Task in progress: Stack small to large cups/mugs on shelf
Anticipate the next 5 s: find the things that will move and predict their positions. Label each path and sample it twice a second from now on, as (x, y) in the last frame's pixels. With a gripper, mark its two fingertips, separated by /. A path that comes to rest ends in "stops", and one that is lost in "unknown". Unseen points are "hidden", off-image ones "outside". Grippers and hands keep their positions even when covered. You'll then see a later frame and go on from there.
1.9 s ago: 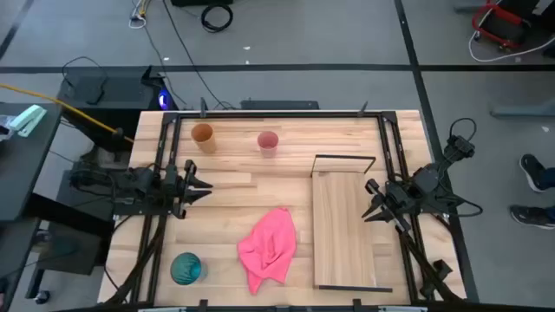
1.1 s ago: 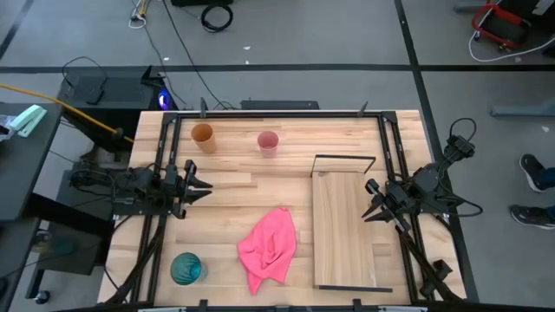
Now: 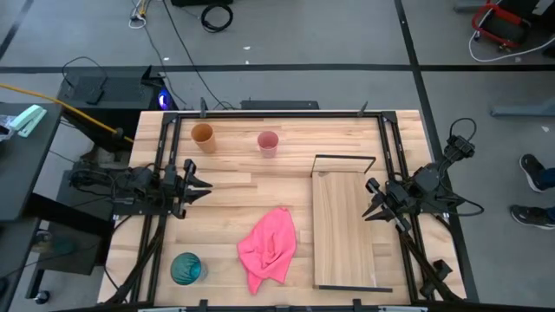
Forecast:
robot's left gripper: (213, 187)/(212, 192) (200, 176)/(198, 181) (179, 165)/(177, 169) (165, 157)/(162, 162) (157, 137)/(155, 141) (157, 117)/(158, 119) (158, 112)/(159, 114) (161, 115)/(163, 116) (165, 118)/(166, 120) (177, 124)/(179, 126) (180, 125)/(182, 128)
robot's right gripper: (364, 219)/(362, 216) (365, 215)/(362, 211) (391, 188)/(388, 185) (405, 170)/(401, 167) (425, 140)/(421, 137) (412, 99)/(411, 97) (415, 77)/(416, 74) (404, 89)/(404, 86) (314, 145)/(315, 141) (286, 85)/(289, 82) (290, 87)/(293, 86)

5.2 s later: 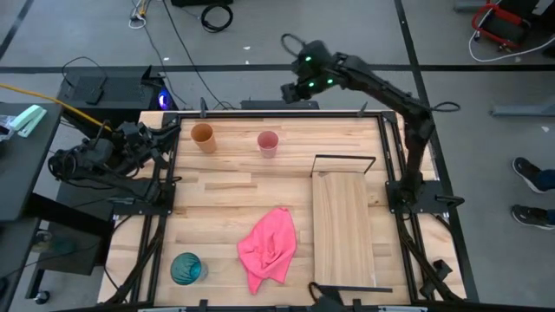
pink plastic cup: (268, 144) (268, 144) (268, 144) (266, 145) (266, 145) (266, 145) (267, 145) (267, 145) (268, 144) (268, 142) (304, 132)
robot's right gripper: (281, 100)/(284, 99) (276, 129)/(278, 127) (277, 138)/(279, 136) (273, 136)/(276, 134) (271, 135)/(276, 132) (272, 141)/(276, 139) (270, 141)/(274, 139) (272, 138)/(275, 137) (273, 137)/(274, 137) (273, 135)/(273, 135) (295, 108)/(295, 108)

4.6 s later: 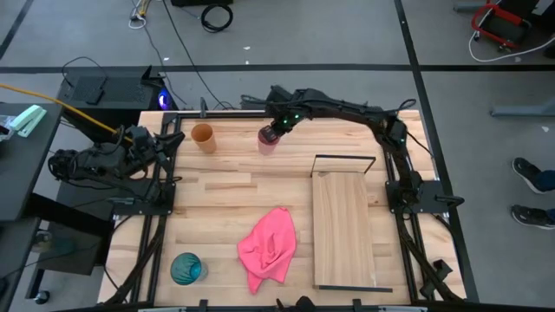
pink plastic cup: (268, 141) (313, 130) (336, 138) (345, 161) (352, 179) (349, 180) (345, 182) stops
robot's right gripper: (273, 132)/(273, 132) (310, 108)/(310, 108) (360, 131)/(360, 131) (362, 173)/(362, 173) (356, 171)/(356, 171) (352, 178)/(352, 178) stops

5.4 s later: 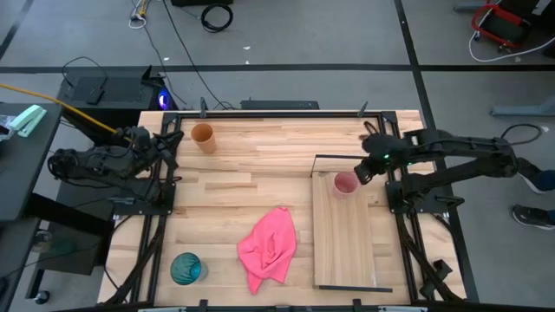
orange plastic cup: (204, 138) (204, 138) (204, 138) (204, 138) (204, 138) (204, 138) (204, 138) (204, 138) (208, 133) (214, 124) (243, 128)
robot's left gripper: (183, 131)/(185, 132) (174, 108)/(175, 110) (181, 91)/(181, 91) (195, 88)/(196, 88) (188, 115)/(191, 116) (188, 124)/(193, 125) (191, 125)/(197, 127) (191, 130)/(198, 132) (194, 130)/(195, 130) (202, 121)/(202, 121) (235, 113)/(235, 113)
robot's right gripper: (354, 170)/(356, 169) (358, 137)/(359, 136) (353, 140)/(354, 139) (351, 149)/(352, 148) (350, 149)/(351, 148) (344, 152)/(346, 151) stops

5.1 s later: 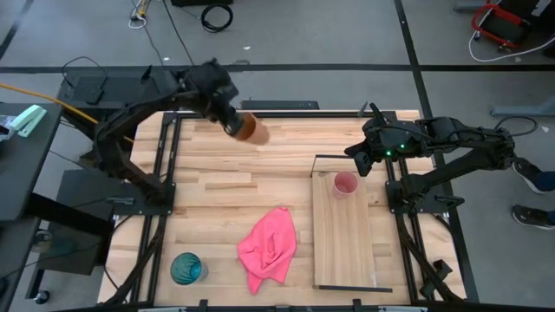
orange plastic cup: (250, 129) (279, 181) (284, 186) (288, 192) (292, 195) stops
robot's left gripper: (240, 122)/(240, 122) (276, 169)/(276, 169) (286, 181)/(286, 181) (288, 184)/(288, 184) (288, 184)/(289, 185) (288, 182)/(289, 187) (289, 172)/(292, 179) (268, 150)/(271, 157) (246, 109)/(250, 114) (236, 121)/(239, 125) (233, 131)/(236, 135)
robot's right gripper: (344, 152)/(346, 151) (344, 152)/(346, 151) (344, 154)/(346, 153) (340, 165)/(341, 163) (338, 167)/(340, 165) (339, 167)/(340, 165) (338, 166)/(339, 165) (328, 168)/(329, 166) (309, 168)/(310, 167) (300, 177)/(301, 176) (298, 183)/(300, 180)

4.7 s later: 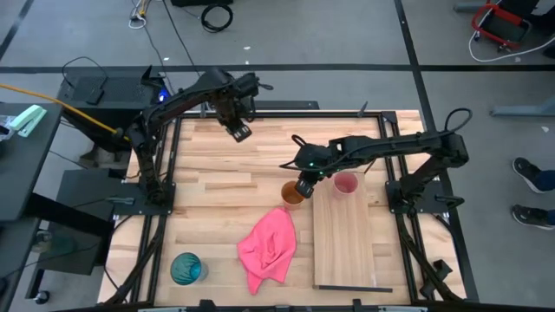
orange plastic cup: (293, 195) (293, 195) (293, 195) (293, 195) (293, 195) (294, 199) (300, 207) (321, 208) (341, 210) (349, 213) (349, 216)
robot's left gripper: (232, 130)/(235, 134) (237, 130)/(240, 134) (237, 130)/(240, 134) (238, 130)/(241, 133) (239, 129)/(242, 133) (239, 129)/(242, 133) (240, 128)/(244, 132) stops
robot's right gripper: (299, 179)/(300, 177) (298, 185)/(300, 182) (298, 186)/(300, 184) (299, 188)/(301, 185) (299, 187)/(300, 185) (300, 187)/(300, 187) (297, 195)/(297, 195) (314, 171)/(314, 171) (343, 188)/(343, 188) (359, 202)/(359, 202) (353, 208)/(353, 208)

